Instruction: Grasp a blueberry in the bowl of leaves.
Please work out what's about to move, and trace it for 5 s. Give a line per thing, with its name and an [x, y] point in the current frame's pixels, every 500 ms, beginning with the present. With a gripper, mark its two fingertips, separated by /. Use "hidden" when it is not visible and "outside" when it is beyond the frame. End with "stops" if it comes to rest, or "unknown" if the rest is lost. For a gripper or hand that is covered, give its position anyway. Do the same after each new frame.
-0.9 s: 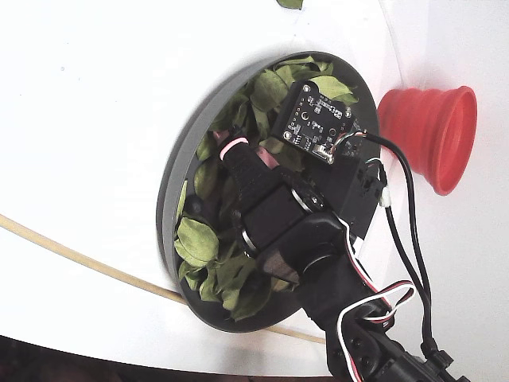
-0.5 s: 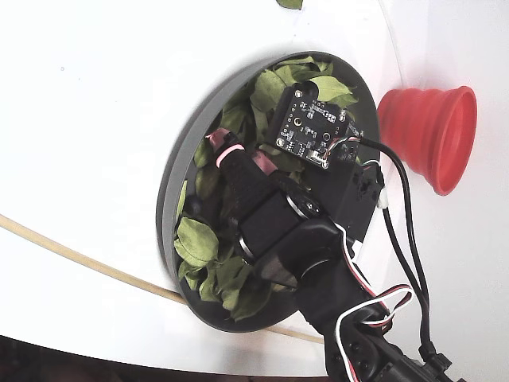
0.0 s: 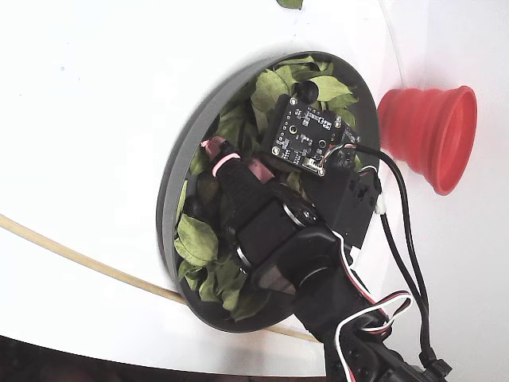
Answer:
gripper: [245, 160]/[229, 150] [248, 161]/[232, 151] [268, 164]/[252, 154] [277, 176]/[263, 167] [282, 193]/[270, 185] [275, 209]/[262, 200] [272, 210]/[260, 202] [250, 217]/[238, 208] [230, 220]/[218, 210] [217, 213]/[205, 202] [214, 206]/[202, 195]

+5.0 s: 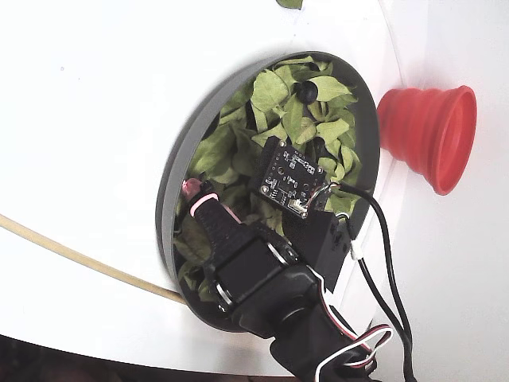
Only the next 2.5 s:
gripper: [214, 206]/[202, 195] [212, 207]/[205, 201] [213, 208]/[210, 206] [213, 208]/[213, 208] [216, 210]/[216, 210] [224, 206]/[224, 206]

